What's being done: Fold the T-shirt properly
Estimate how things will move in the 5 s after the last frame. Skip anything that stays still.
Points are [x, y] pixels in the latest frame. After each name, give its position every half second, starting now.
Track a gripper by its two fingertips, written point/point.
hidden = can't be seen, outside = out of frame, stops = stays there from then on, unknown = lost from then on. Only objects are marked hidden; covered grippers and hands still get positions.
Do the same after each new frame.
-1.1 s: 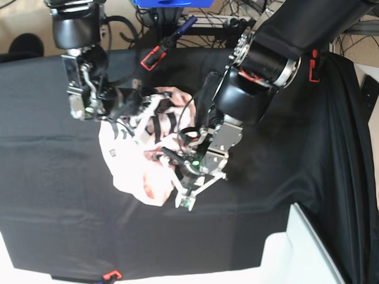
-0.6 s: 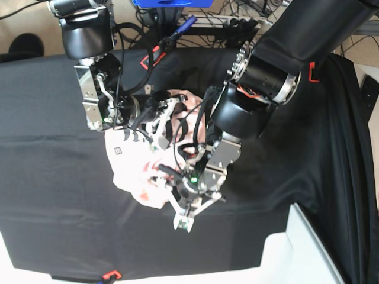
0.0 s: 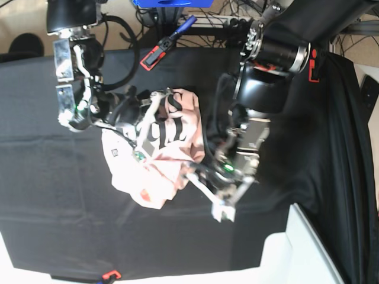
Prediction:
robot's left gripper: [208, 189]/[208, 189] [185, 150]/[185, 150] [166, 144]/[166, 143] [164, 178]/[164, 178] [199, 191]/[199, 191] [167, 140]/[167, 140] [176, 115]/[176, 115] [189, 130]/[189, 130] [198, 99]/[198, 99] [201, 84]/[200, 84] [193, 114]/[193, 114]
robot's right gripper: [162, 114]/[162, 114] [99, 128]/[99, 128] [102, 124]/[102, 124] [102, 121]/[102, 121] [101, 121]/[101, 121] [96, 128]/[96, 128] [138, 124]/[137, 124] [137, 120]/[137, 121] [100, 121]/[100, 121] [99, 127]/[99, 127] [112, 104]/[112, 104]

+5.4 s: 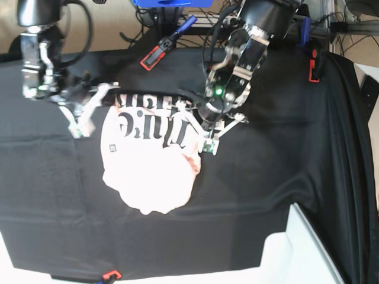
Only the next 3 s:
robot's left gripper: [198, 122]/[198, 122] [227, 134]/[226, 134] [220, 83]/[220, 83] [220, 39]/[220, 39] outside [226, 8]/[226, 8] [230, 12]/[230, 12]
robot's right gripper: [108, 100]/[108, 100] [86, 109]/[86, 109] [75, 85]/[74, 85] [65, 53]/[65, 53] [94, 4]/[94, 4] [119, 1]/[119, 1] [115, 5]/[115, 5]

